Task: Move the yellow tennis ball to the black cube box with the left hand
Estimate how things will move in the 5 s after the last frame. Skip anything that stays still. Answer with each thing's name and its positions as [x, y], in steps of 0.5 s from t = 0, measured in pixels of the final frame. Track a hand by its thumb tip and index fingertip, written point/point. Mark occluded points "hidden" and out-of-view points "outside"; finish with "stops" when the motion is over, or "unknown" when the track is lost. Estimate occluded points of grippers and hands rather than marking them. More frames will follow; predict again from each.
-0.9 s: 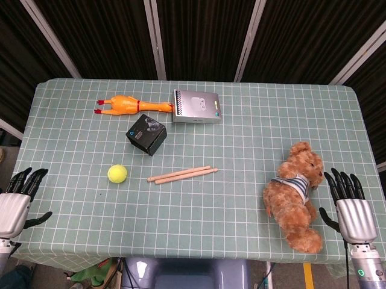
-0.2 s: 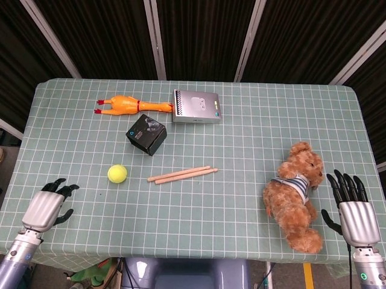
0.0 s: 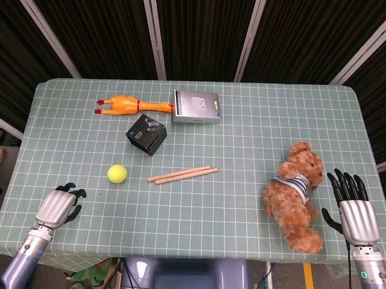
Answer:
yellow tennis ball: [117, 174] [117, 174] [117, 174] [118, 168] [119, 161] [120, 159] [122, 156] [125, 148] [127, 145] [131, 141] [133, 140]
left robot hand: [81, 205]/[85, 196] [99, 203]/[104, 194] [110, 199]/[115, 190] [112, 194]/[119, 181] [116, 185]/[124, 172] [112, 185]/[119, 173] [109, 179]/[115, 167] [113, 174]/[120, 160] [117, 170]/[124, 158] [121, 165]/[127, 155] [126, 160]/[132, 150]
right robot hand: [323, 208]/[327, 173] [323, 208]/[329, 172] [324, 208]/[330, 172] [326, 208]/[333, 172] [327, 207]/[334, 171] [327, 206]/[334, 170] [327, 205]/[334, 169] [328, 204]/[336, 168] stops

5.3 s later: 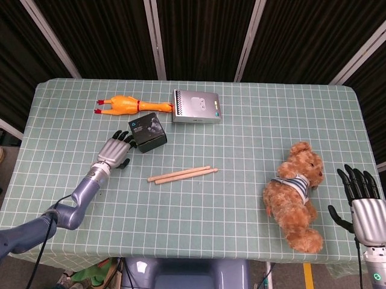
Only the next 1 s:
left robot hand: [129, 159]/[136, 146] [130, 160]/[137, 144] [110, 179]/[120, 147]
right robot hand: [329, 205]/[337, 169] [328, 207]/[336, 171] [323, 208]/[329, 171]

